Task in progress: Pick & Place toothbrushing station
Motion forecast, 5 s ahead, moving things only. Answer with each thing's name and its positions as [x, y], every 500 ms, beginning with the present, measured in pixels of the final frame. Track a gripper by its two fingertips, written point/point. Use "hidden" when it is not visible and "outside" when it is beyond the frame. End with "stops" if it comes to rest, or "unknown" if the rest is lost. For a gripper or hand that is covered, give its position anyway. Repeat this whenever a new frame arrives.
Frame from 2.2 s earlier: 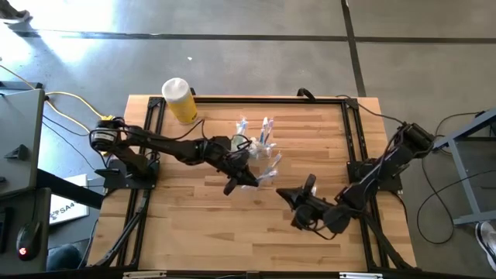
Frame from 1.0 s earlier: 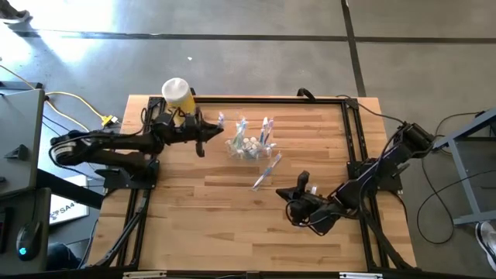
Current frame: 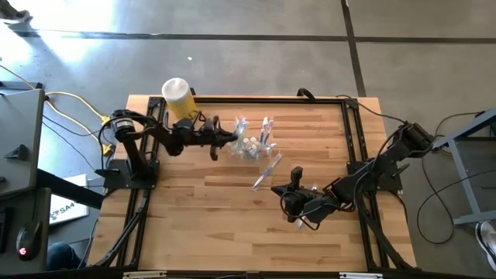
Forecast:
robot's left gripper: [238, 137]/[238, 138] [235, 140]/[235, 141] [235, 143]/[235, 144] [234, 143]/[235, 145] [235, 142]/[234, 150] [235, 143]/[234, 151] [235, 140]/[234, 149] [237, 146]/[236, 155] stops
robot's right gripper: [272, 189]/[272, 188] [272, 191]/[272, 191] [271, 189]/[271, 189] [269, 186]/[269, 186] [268, 185]/[268, 185] [269, 185]/[269, 185] [269, 185]/[269, 185] [265, 162]/[265, 162] [248, 133]/[248, 133] [232, 125]/[232, 125] [231, 127]/[231, 127]

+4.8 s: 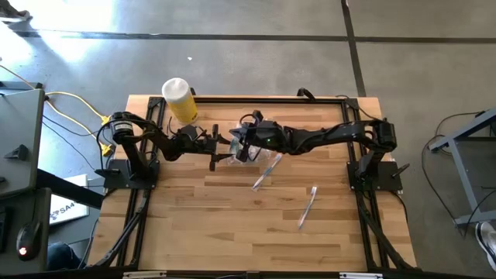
robot's left gripper: [237, 146]/[236, 155] [237, 146]/[236, 155] [236, 146]/[236, 156] [237, 144]/[236, 154] [234, 140]/[234, 150] [223, 133]/[223, 144] [216, 158]/[212, 169] [241, 178]/[238, 189] [245, 190]/[242, 199] [237, 207]/[231, 216] [226, 217]/[220, 226]
robot's right gripper: [230, 132]/[230, 132] [234, 126]/[234, 126] [230, 136]/[230, 136] [230, 138]/[230, 138] [228, 145]/[228, 145] [244, 147]/[244, 147] [281, 150]/[281, 150] [299, 156]/[299, 156] [303, 173]/[303, 173] [311, 206]/[312, 205] [305, 207]/[316, 206]

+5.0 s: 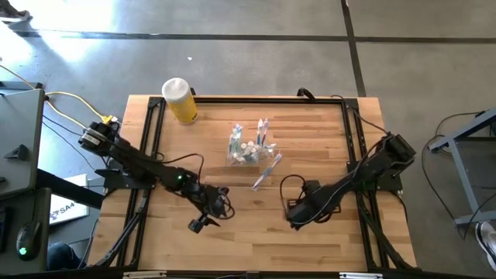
wrapped grey and white toothbrush: hidden [306, 207] [305, 206] [292, 182] [293, 154] [303, 155] [293, 169] [283, 167] [272, 151] [267, 146] [264, 144]
robot's left gripper: [226, 217]/[220, 226] [218, 227]/[211, 236] [212, 231]/[205, 240] [218, 222]/[211, 231] [230, 208]/[225, 218] [239, 194]/[235, 204] [242, 192]/[238, 202] [241, 194]/[237, 203] [238, 193]/[234, 203] [233, 193]/[229, 202] [231, 193]/[228, 202]
robot's right gripper: [305, 207]/[316, 206] [302, 205]/[314, 206] [303, 204]/[311, 203] [298, 183]/[298, 183] [293, 153]/[293, 153] [304, 151]/[304, 151] [297, 168]/[297, 167] [275, 177]/[275, 176] [272, 149]/[272, 149] [257, 141]/[257, 141] [261, 145]/[261, 145]

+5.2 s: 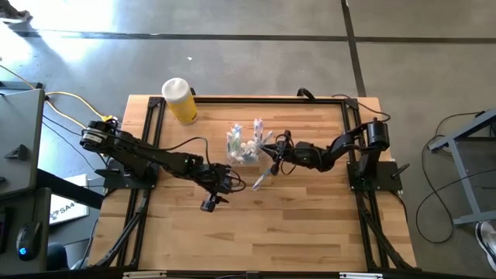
robot's left gripper: [232, 193]/[229, 202] [233, 194]/[229, 203] [233, 194]/[230, 203] [247, 178]/[245, 189] [264, 174]/[266, 184] [260, 160]/[263, 169] [258, 167]/[261, 176] [262, 173]/[266, 182] [264, 176]/[267, 185] [266, 179]/[266, 183] [264, 173]/[265, 177]
robot's right gripper: [261, 149]/[261, 148] [263, 144]/[266, 139] [263, 155]/[266, 148] [271, 161]/[275, 155] [280, 167]/[285, 161] [283, 175]/[288, 169] [284, 175]/[289, 169] [284, 177]/[289, 171] [286, 183]/[291, 177] stops

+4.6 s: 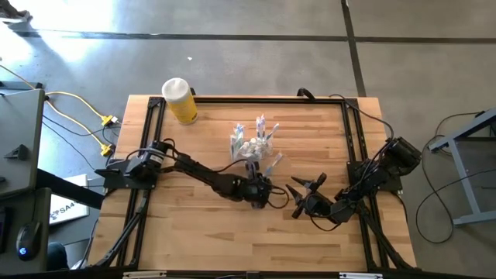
robot's left gripper: [266, 176]/[267, 180] [263, 172]/[264, 178] [261, 175]/[264, 182] [262, 180]/[262, 180] [270, 167]/[270, 168] [270, 172]/[270, 172] [273, 177]/[273, 182] [270, 163]/[272, 174] [267, 165]/[268, 176] [264, 168]/[264, 178] [258, 172]/[258, 175]
robot's right gripper: [287, 185]/[291, 178] [287, 185]/[291, 178] [287, 186]/[292, 179] [288, 186]/[292, 180] [304, 204]/[308, 196] stops

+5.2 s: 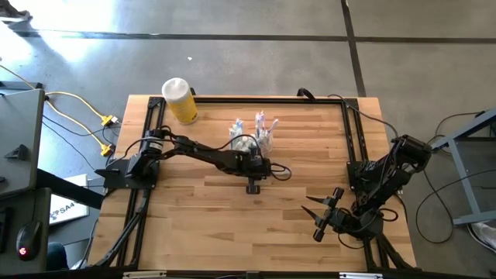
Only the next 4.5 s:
wrapped purple toothbrush: [263, 165] [272, 161] [277, 162] [278, 172] [279, 181] [280, 182] [280, 176] [273, 151] [270, 143] [268, 139]
robot's left gripper: [258, 173]/[258, 173] [261, 164]/[261, 165] [264, 153]/[264, 153] [270, 170]/[270, 170] [269, 178]/[269, 178] [269, 177]/[269, 177] [267, 173]/[266, 177] [235, 142]/[235, 154] [222, 145]/[222, 156] [224, 147]/[224, 158]
robot's right gripper: [303, 206]/[306, 198] [303, 206]/[306, 198] [300, 197]/[305, 190] [287, 184]/[291, 176] [276, 184]/[280, 176] [275, 182]/[275, 180] [279, 179]/[280, 179] [274, 154]/[274, 154] [267, 132]/[268, 132] [268, 137]/[268, 137]

